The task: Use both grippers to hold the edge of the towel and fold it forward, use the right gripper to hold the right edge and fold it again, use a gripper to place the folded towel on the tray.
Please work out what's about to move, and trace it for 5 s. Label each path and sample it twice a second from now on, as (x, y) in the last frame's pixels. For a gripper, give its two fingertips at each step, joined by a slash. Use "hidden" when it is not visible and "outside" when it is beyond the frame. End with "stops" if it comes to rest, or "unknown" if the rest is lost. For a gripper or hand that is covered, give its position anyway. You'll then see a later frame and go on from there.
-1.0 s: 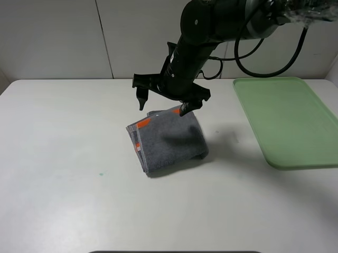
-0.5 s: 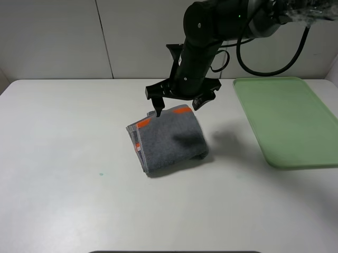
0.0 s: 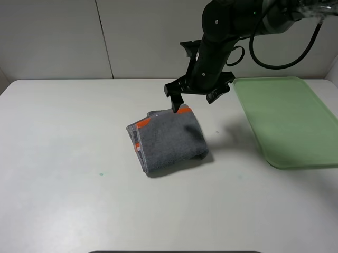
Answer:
folded gray towel with orange patches: (168, 139) (168, 139) (168, 139) (170, 138) (175, 135) (185, 129) (209, 121) (236, 115) (255, 115) (274, 114) (286, 115)
black robot gripper: (175, 113)/(209, 103) (180, 134)/(211, 122) (181, 141)/(209, 129) (186, 140)/(203, 132) (193, 134)/(197, 132) (201, 121)/(205, 119) (224, 113)/(228, 111) (250, 107)/(254, 105) (269, 107)/(276, 104) (287, 107)/(298, 103) (295, 107)/(315, 102)

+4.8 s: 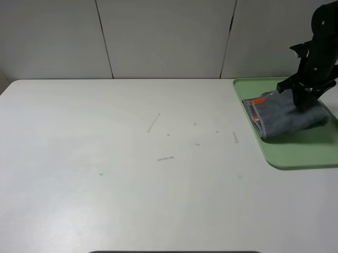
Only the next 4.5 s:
black robot gripper: (298, 108)/(311, 103) (290, 107)/(321, 101) (290, 99)/(331, 93) (304, 102)/(337, 98) (335, 137)/(337, 132) outside outside outside outside outside

